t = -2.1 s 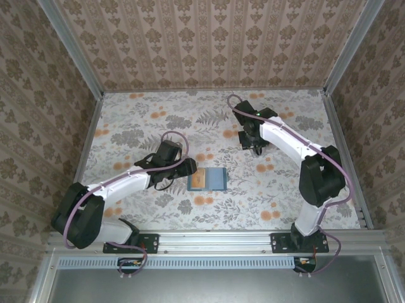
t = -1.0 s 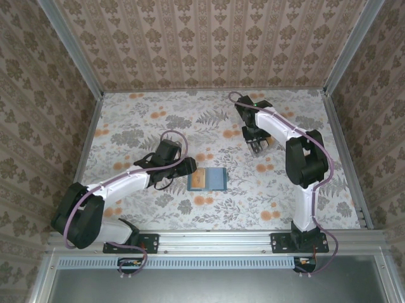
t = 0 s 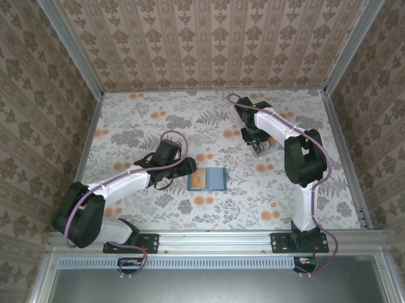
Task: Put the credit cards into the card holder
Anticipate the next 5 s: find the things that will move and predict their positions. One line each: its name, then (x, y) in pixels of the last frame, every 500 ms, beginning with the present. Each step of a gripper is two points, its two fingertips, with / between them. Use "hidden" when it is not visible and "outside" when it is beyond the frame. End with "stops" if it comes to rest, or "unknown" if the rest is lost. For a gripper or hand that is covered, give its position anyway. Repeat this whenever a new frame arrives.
robot's right gripper: (254, 142)/(261, 141) (246, 146)/(252, 144) (245, 145)/(252, 143) (251, 142)/(257, 140) (250, 143)/(257, 140) (252, 141)/(259, 137) (255, 140)/(258, 138) (256, 138)/(259, 137) (258, 137)/(259, 136) (260, 140)/(260, 140) (249, 142)/(250, 142)

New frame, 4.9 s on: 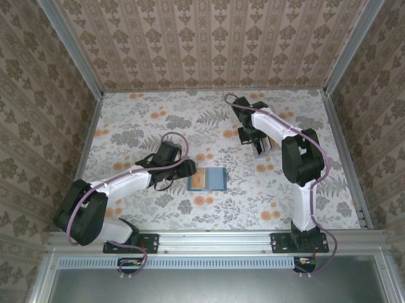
black credit card: hidden hidden hidden hidden hidden hidden hidden hidden hidden (218, 155) (209, 153)
clear plastic card box: (258, 131) (245, 134) (244, 134) (242, 134) (243, 134) (246, 134) (251, 134) (258, 133) stops
robot's left gripper: (181, 172)/(193, 169) (181, 172)/(193, 169) (182, 171)/(193, 168) (181, 171)/(193, 168) (180, 172)/(192, 168) (180, 173)/(191, 170) (180, 173)/(191, 170) (180, 173)/(191, 170) (181, 170)/(192, 166) (191, 157)/(200, 152) (201, 152)/(206, 147)
robot's right gripper: (253, 142)/(253, 141) (237, 145)/(237, 145) (241, 143)/(244, 142) (238, 144)/(244, 142) (240, 147)/(246, 143) (242, 145)/(247, 141) (244, 143)/(246, 142) (245, 141)/(245, 141) (242, 142)/(243, 142) (222, 150)/(223, 150) (214, 147)/(214, 147)

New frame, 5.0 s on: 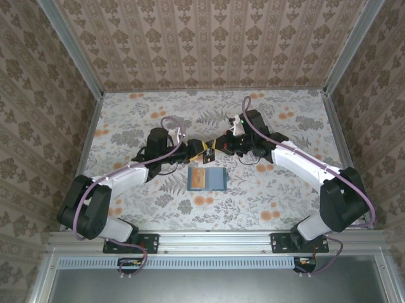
black credit card: (209, 153) (209, 153) (209, 153) (205, 165) (201, 176) (204, 177) (206, 178) (205, 178) (207, 177) (209, 178) (211, 178)
robot's left gripper: (201, 152)/(206, 147) (203, 151)/(206, 148) (202, 151)/(202, 151) (195, 164)/(195, 164) (196, 173)/(196, 173) (199, 174)/(199, 174) (201, 175)/(201, 175) (199, 174)/(199, 174) (201, 176)/(201, 176) (205, 177)/(208, 176) (200, 177)/(209, 174)
robot's right gripper: (214, 147)/(214, 147) (214, 147)/(214, 147) (215, 150)/(215, 150) (211, 165)/(214, 166) (225, 175)/(227, 176) (228, 179)/(229, 179) (228, 179)/(229, 179) (227, 179)/(228, 179) stops

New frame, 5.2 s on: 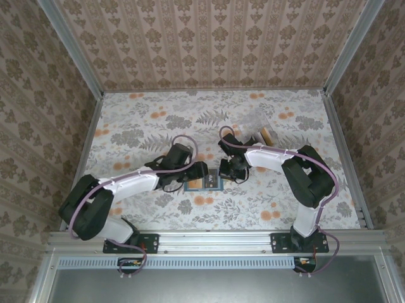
teal card holder: (204, 179) (204, 179) (204, 179) (207, 179) (211, 179) (214, 178) (215, 178) (215, 178) (215, 178) (219, 178) (220, 179)
robot's left gripper: (194, 174)/(205, 171) (177, 173)/(190, 168) (182, 178)/(193, 173) (185, 174)/(193, 170) (205, 167)/(210, 165) (211, 173)/(216, 170) (212, 173)/(216, 170) (205, 173)/(211, 170) (204, 179)/(210, 178) (210, 178)/(213, 177) (211, 178)/(213, 177)
robot's right gripper: (225, 179)/(225, 179) (225, 179)/(225, 179) (225, 179)/(225, 179) (225, 179)/(225, 179) (225, 179)/(225, 179) (232, 172)/(234, 173) (219, 173)/(220, 173) (221, 176)/(221, 176) (222, 176)/(222, 176) (229, 172)/(232, 173) (236, 173)/(241, 174)

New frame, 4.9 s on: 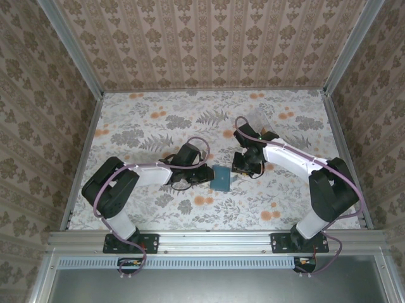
robot's left gripper: (211, 178)/(213, 177) (211, 178)/(213, 177) (211, 178)/(213, 177) (211, 178)/(213, 177) (211, 178)/(213, 178) (211, 178)/(213, 178) (211, 179)/(213, 178) (210, 179)/(212, 178) (204, 183)/(210, 181) (158, 161)/(179, 159) (109, 157)/(131, 151)
robot's right gripper: (236, 172)/(242, 173) (237, 175)/(240, 175) (236, 176)/(239, 177) (233, 176)/(233, 176) (224, 176)/(225, 176) (222, 178)/(223, 178) (222, 177)/(222, 178) (221, 178)/(221, 178) (225, 160)/(238, 162) (280, 161)/(303, 163) (278, 145)/(301, 147)

